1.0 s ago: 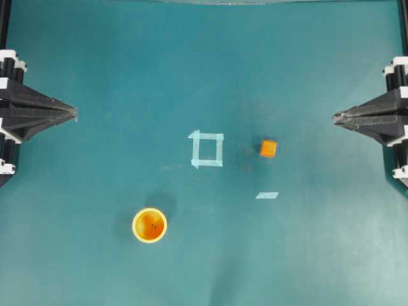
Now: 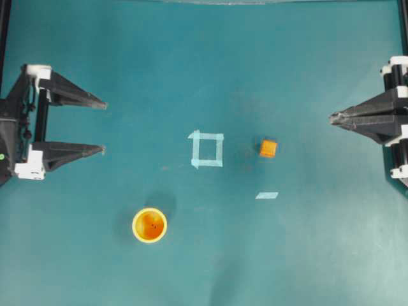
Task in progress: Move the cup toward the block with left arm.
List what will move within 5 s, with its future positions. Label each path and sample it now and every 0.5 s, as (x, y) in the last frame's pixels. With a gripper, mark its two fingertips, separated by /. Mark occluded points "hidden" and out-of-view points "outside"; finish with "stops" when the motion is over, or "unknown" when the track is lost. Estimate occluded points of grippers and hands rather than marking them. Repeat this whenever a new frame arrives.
orange plastic cup: (150, 225) (150, 225) (150, 225) (154, 225) (157, 226) (172, 188) (217, 140) (262, 119) (285, 120) (287, 124) (286, 127)
robot's left gripper: (103, 100)/(99, 151) (123, 163)/(109, 210) (144, 202)/(127, 246) (155, 203)/(140, 245) (174, 211)/(161, 251) (181, 179)/(173, 214) (224, 127)/(223, 164) (267, 108)/(269, 143) (291, 110)/(293, 145) (293, 114)/(295, 149) (292, 117)/(295, 152)

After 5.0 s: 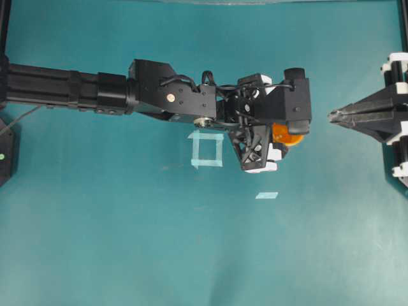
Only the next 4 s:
orange plastic cup: (286, 128) (286, 128) (286, 128) (286, 128) (286, 129) (287, 128) (288, 128) (285, 124) (282, 120)
robot's left gripper: (292, 117)/(295, 152) (291, 118)/(293, 153) (291, 118)/(293, 153) (291, 118)/(293, 153) (291, 118)/(293, 153) (291, 119)/(293, 152) (291, 117)/(293, 150) (284, 112)/(289, 144) (285, 109)/(291, 142)

